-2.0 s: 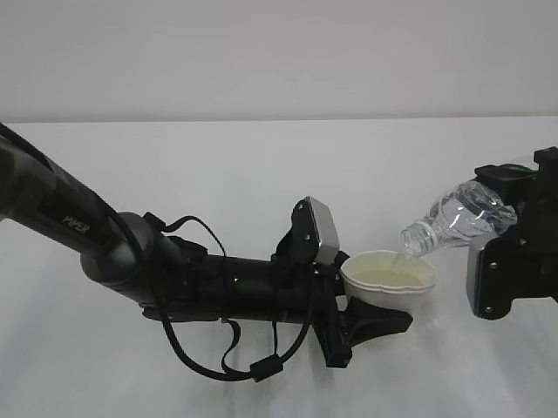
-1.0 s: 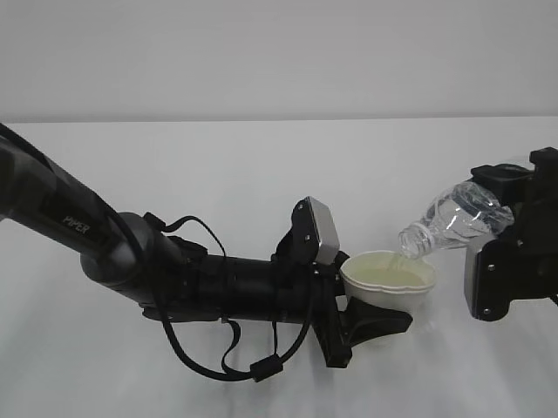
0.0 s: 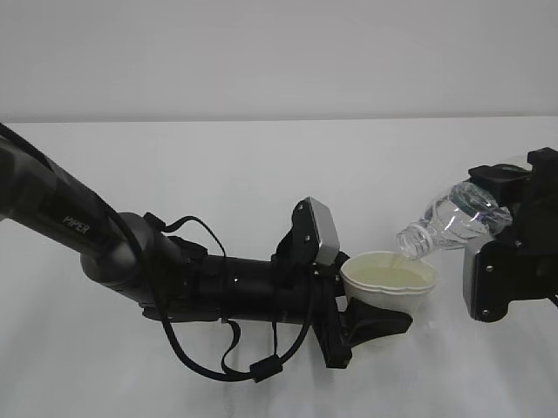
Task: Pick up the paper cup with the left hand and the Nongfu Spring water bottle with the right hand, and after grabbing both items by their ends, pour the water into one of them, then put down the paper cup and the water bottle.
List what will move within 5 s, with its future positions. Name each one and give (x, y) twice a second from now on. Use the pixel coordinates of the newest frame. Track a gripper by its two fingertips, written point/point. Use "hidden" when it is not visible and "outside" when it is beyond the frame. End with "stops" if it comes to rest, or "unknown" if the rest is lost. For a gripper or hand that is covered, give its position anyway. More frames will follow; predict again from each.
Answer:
white paper cup: (386, 290) (385, 290) (385, 285) (385, 280) (385, 273) stops
clear water bottle with green label: (476, 209) (477, 208) (477, 199) (478, 190) (489, 182) (497, 175) (502, 169) (485, 176) (469, 173) (459, 179) (458, 183)
robot's left gripper: (395, 292)/(409, 321) (395, 291)/(408, 320) (395, 284)/(409, 312) (394, 280)/(409, 308) (396, 272)/(411, 299) (396, 271)/(411, 299) (396, 271)/(411, 299) stops
robot's right gripper: (475, 203)/(477, 172) (474, 203)/(478, 172) (472, 203)/(481, 171) (470, 189)/(489, 158) (468, 188)/(495, 160) (466, 188)/(498, 166) (468, 183)/(501, 170) (451, 198)/(482, 188) (434, 188)/(463, 182) (428, 191)/(455, 189) (427, 196)/(454, 194)

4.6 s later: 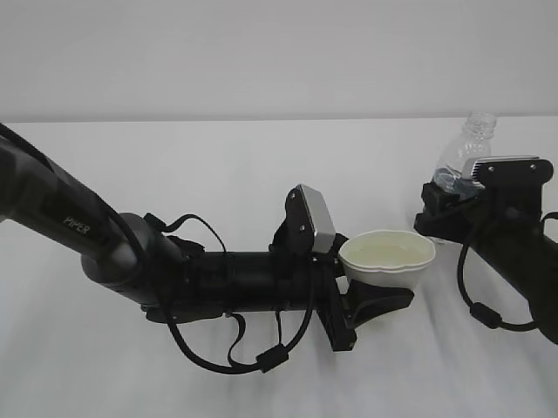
white paper cup: (385, 270) (384, 270) (384, 271) (384, 271) (384, 272) (384, 272) (384, 272) (384, 272) (384, 271) (374, 260) (352, 238)
clear water bottle with green label: (458, 181) (458, 184) (459, 185) (458, 186) (457, 188) (455, 195) (443, 197) stops
robot's left gripper: (394, 267)/(410, 295) (394, 267)/(409, 296) (392, 269)/(407, 297) (392, 269)/(407, 297) (392, 269)/(407, 297) (392, 269)/(407, 297) (392, 269)/(407, 297) (392, 269)/(407, 297) (392, 269)/(407, 297) (390, 264)/(405, 291) (357, 233)/(373, 256)
robot's right gripper: (427, 192)/(454, 190) (427, 196)/(454, 194) (428, 195)/(455, 194) (428, 196)/(455, 194) (426, 197)/(457, 195) (422, 208)/(463, 202) (408, 212)/(448, 203) (413, 224)/(455, 215) (434, 224)/(479, 215) (463, 258)/(512, 251) (478, 244)/(529, 234)

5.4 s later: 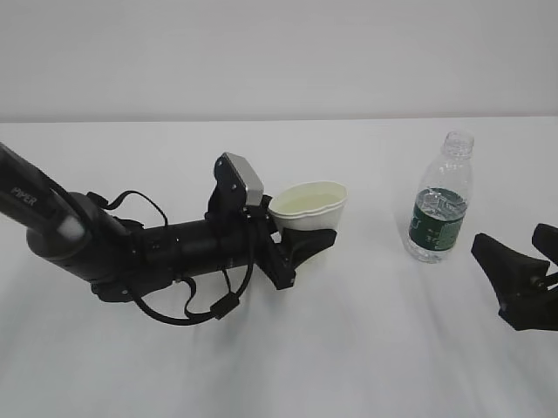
white paper cup: (309, 219) (267, 221) (225, 224) (199, 214) (179, 201) (160, 189) (150, 181) (154, 179) (156, 180) (156, 186) (153, 187)
robot's left gripper: (315, 216)/(331, 235) (264, 208)/(281, 223) (221, 221)/(240, 235) (202, 214)/(223, 224) (178, 204)/(201, 212) (149, 197)/(173, 202) (150, 185)/(174, 190) (152, 174)/(176, 179) (155, 184)/(178, 189) (152, 185)/(181, 192) (148, 182)/(187, 191)
robot's right gripper: (478, 243)/(529, 234) (477, 243)/(529, 234) (477, 243)/(528, 234) (477, 243)/(528, 234) (471, 258)/(521, 248) (469, 264)/(518, 254) (467, 264)/(517, 254) stops

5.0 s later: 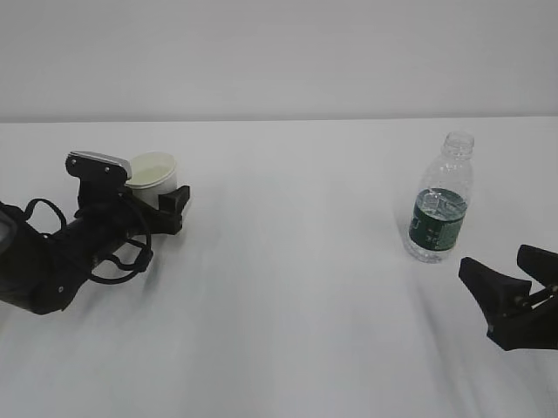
robot's left gripper: (148, 182)/(187, 191) (139, 191)/(180, 200) (114, 198)/(157, 206) (85, 198)/(130, 204) (51, 176)/(99, 182) outside/(51, 117) outside outside outside stops
robot's right gripper: (464, 266)/(513, 255) (464, 265)/(512, 256) (471, 243)/(520, 235) (492, 207)/(541, 203) (517, 186)/outside (517, 128)/outside outside outside outside stops

